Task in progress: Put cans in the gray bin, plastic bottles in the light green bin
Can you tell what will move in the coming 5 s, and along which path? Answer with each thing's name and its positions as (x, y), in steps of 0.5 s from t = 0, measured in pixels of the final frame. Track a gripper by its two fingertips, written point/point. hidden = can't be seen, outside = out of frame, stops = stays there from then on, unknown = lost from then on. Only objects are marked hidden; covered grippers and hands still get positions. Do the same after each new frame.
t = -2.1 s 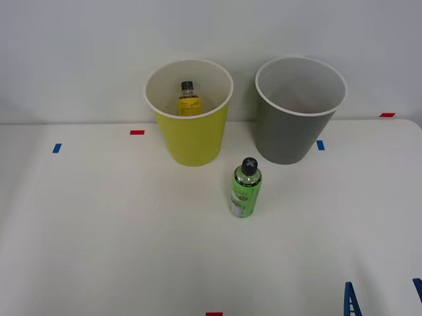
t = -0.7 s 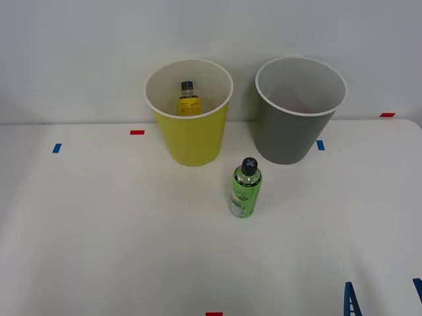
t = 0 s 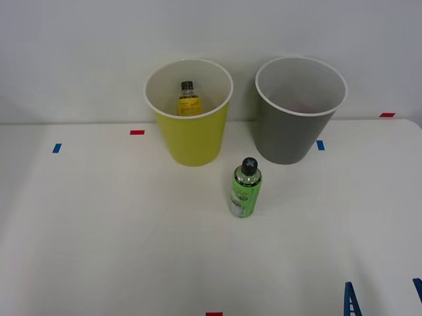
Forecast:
robot's right gripper: (352, 288)/(414, 285) (352, 288)/(414, 285) (350, 291)/(409, 282) (300, 280)/(350, 256) (277, 259)/(323, 236) (253, 232)/(296, 210) (238, 211)/(279, 191) (225, 195)/(264, 178) (225, 189)/(265, 173) (223, 183)/(262, 168) (229, 181)/(257, 170)

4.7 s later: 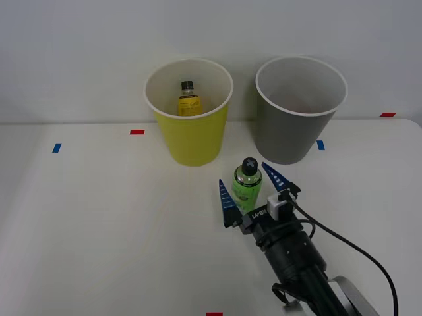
green-labeled plastic bottle: (245, 190) (249, 190) (254, 193) (267, 198) (276, 169) (244, 91) (212, 53) (188, 38) (183, 31) (185, 54) (189, 99)
robot's right gripper: (223, 183)/(262, 167) (235, 179)/(252, 172) (246, 182)/(253, 179) (256, 187)/(263, 184) (272, 160)/(280, 158) (233, 78)/(241, 78) (202, 26)/(210, 27) (179, 19)/(187, 19) (174, 14)/(181, 14) (168, 11)/(187, 11) (150, 10)/(199, 9)

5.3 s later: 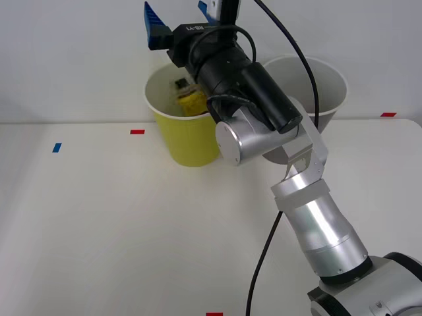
robot's right gripper: (149, 7)/(199, 6) (146, 2)/(197, 1) outside (252, 78)/(306, 69) (307, 139)/(363, 132) (335, 178)/(393, 174) (354, 202)/(414, 202) (349, 234)/(401, 237) (336, 238)/(380, 241) (337, 252)/(376, 249) (325, 254)/(359, 250)

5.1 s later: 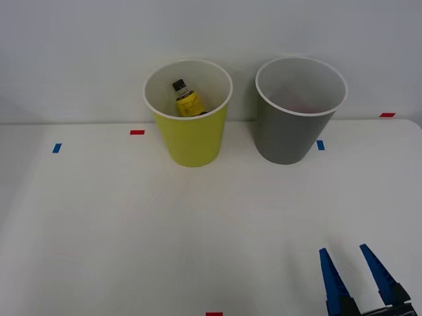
robot's right gripper: (326, 254)/(363, 250) (347, 256)/(390, 256) (338, 253)/(387, 246) (338, 253)/(386, 246) (321, 251)/(368, 241) (341, 240)/(393, 241) (350, 244)/(404, 246) (355, 257)/(414, 259) (352, 253)/(410, 251) stops

